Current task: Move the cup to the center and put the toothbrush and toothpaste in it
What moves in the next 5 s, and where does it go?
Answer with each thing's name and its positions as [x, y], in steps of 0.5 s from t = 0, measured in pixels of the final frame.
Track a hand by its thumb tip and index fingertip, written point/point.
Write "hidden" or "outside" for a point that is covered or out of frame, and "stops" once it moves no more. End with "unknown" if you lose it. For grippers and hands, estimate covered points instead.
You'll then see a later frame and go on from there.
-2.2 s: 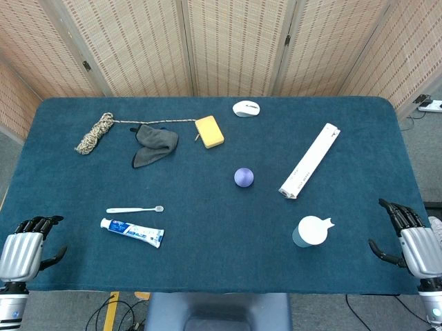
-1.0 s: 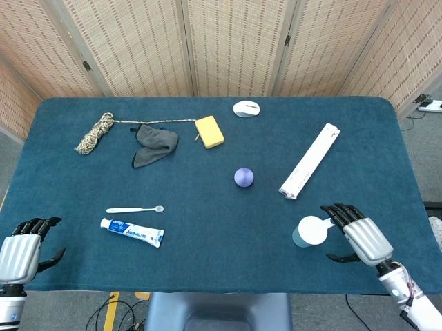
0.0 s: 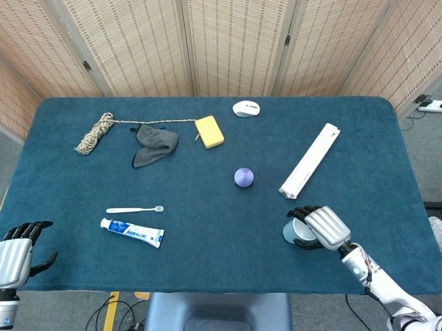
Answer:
light blue cup with handle: [300, 230] [257, 216] [220, 206] [212, 199] [207, 196] [202, 195] stops
left robot hand: [57, 252]/[52, 223] [50, 254]/[44, 226] [45, 259]/[39, 229] [41, 262]/[35, 233] [42, 261]/[37, 231] [54, 247]/[50, 218] [94, 228]/[95, 206] [126, 221]/[129, 203] [134, 219]/[137, 203] [136, 218]/[139, 204] [137, 216]/[139, 206]
right robot hand: [294, 241]/[287, 215] [251, 226]/[243, 201] [212, 216]/[206, 192] [203, 209]/[198, 185] [203, 209]/[191, 175] [219, 206]/[204, 167] [267, 209]/[255, 168] [312, 222]/[309, 179] [329, 228]/[328, 184] [338, 231]/[338, 187] [339, 230]/[340, 185]

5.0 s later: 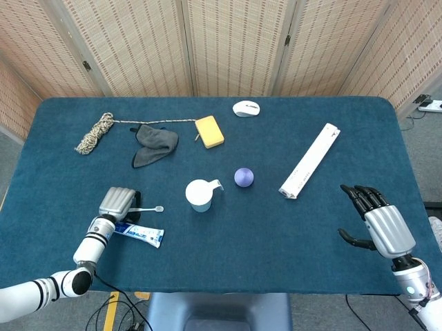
white toothbrush: [135, 210] [135, 210] [138, 201] [156, 191] [183, 182] [205, 174] [213, 173] [207, 181] [209, 188] stops
left robot hand: [137, 216]/[139, 206] [137, 215]/[139, 206] [140, 205]/[140, 197] [157, 195]/[156, 186] [183, 186]/[182, 177] [206, 178]/[203, 170] [215, 177]/[212, 169] [209, 183]/[209, 174] [194, 188]/[198, 165] [162, 212]/[170, 192] [144, 237]/[160, 216]
right robot hand: [339, 230]/[340, 185] [341, 230]/[344, 185] [343, 229]/[346, 184] [343, 229]/[347, 185] [346, 230]/[351, 186] [351, 230]/[357, 186] [354, 230]/[361, 185] [354, 230]/[360, 185] [353, 231]/[360, 186] [349, 230]/[354, 185] [347, 229]/[352, 184]

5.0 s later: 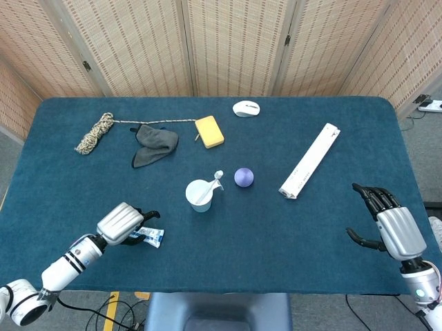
blue and white toothpaste tube: [133, 232] [133, 232] [134, 231] [135, 230] [136, 218] [143, 205] [162, 192] [182, 181] [195, 179] [194, 186] [193, 191]
left robot hand: [144, 237]/[160, 216] [138, 240]/[154, 219] [135, 240]/[148, 221] [138, 237]/[147, 219] [138, 225]/[143, 206] [141, 212]/[143, 194] [159, 200]/[155, 176] [180, 189]/[173, 162] [193, 187]/[189, 162] [193, 196]/[192, 164] [180, 203]/[179, 158]

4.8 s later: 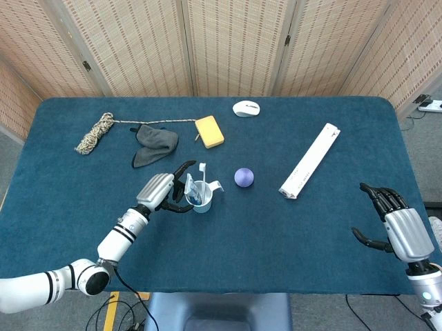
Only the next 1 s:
left robot hand: [193, 206]/[195, 162] [161, 199]/[155, 151] [95, 217]/[90, 177]
right robot hand: [353, 228]/[360, 183] [356, 228]/[363, 183] [354, 237]/[356, 193]

